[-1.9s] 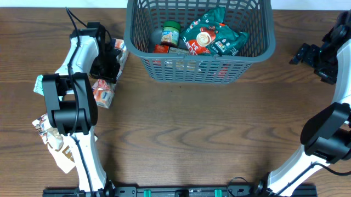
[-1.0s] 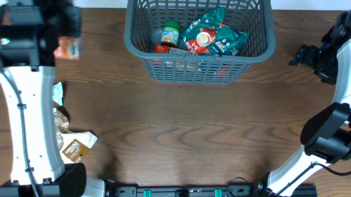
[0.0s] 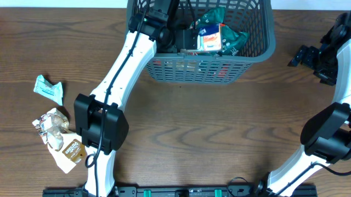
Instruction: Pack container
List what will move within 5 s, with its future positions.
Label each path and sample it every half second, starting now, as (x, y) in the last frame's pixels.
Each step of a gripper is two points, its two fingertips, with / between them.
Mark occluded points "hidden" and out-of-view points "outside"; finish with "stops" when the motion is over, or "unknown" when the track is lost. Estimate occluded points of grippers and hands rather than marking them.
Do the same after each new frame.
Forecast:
long multipack of tissues: (199, 42) (183, 59) stops
small light teal packet: (49, 90) (49, 90) (49, 90) (49, 90) (49, 90) (49, 90) (50, 90) (57, 77) (59, 26) hidden (177, 38)
robot's left gripper: (175, 41)/(175, 47) (173, 30)/(175, 57) outside/(161, 11) (0, 42)/(40, 34) (24, 86)/(47, 66) (41, 98)/(60, 81) (49, 93)/(54, 89) (57, 83)/(59, 82) outside outside (171, 17)/(175, 34)
robot's right gripper: (294, 66)/(320, 80) (294, 67)/(320, 80) (294, 67)/(320, 80) (293, 67)/(319, 80) (292, 65)/(317, 78) (292, 66)/(318, 79) (292, 67)/(318, 80) (292, 67)/(318, 81) (292, 69)/(318, 82) (291, 70)/(317, 83) (290, 73)/(317, 85)

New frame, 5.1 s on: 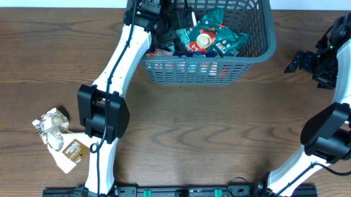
cream pouch with brown label: (63, 140) (63, 140) (63, 140) (63, 140) (63, 140) (63, 140) (64, 139) (65, 136) (68, 121) (83, 53) (159, 18)
robot's left gripper: (169, 10)/(175, 36) outside (13, 62)/(52, 48) (35, 110)/(62, 90) (47, 135)/(67, 113) (41, 132)/(64, 113) (52, 138)/(75, 122) (55, 133)/(74, 120) (66, 116)/(68, 115) (63, 17)/(67, 17) outside

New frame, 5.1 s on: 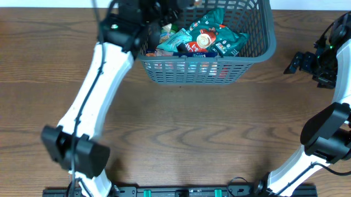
cream pouch with brown label: (177, 13) (175, 24) (175, 30) stops
robot's left gripper: outside (177, 18)/(178, 21) (158, 3)/(173, 27) outside/(133, 20) (53, 62)/(92, 63) (74, 112)/(108, 112) stops
robot's right gripper: (290, 74)/(317, 85) (289, 76)/(316, 88) (291, 70)/(318, 81) (304, 22)/(335, 31) (302, 42)/(340, 51) (272, 90)/(310, 92) (256, 124)/(289, 124) (253, 133)/(285, 134) (258, 131)/(292, 130) (253, 107)/(285, 105) (242, 111)/(273, 105)

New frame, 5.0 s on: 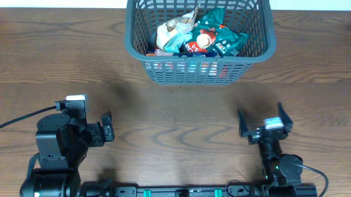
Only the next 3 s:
robot's left gripper: (75, 113)/(109, 112) (75, 113)/(109, 112) (75, 113)/(109, 112) (76, 116)/(110, 116) (85, 106)/(117, 110) (90, 109)/(121, 113) (90, 109)/(121, 112)

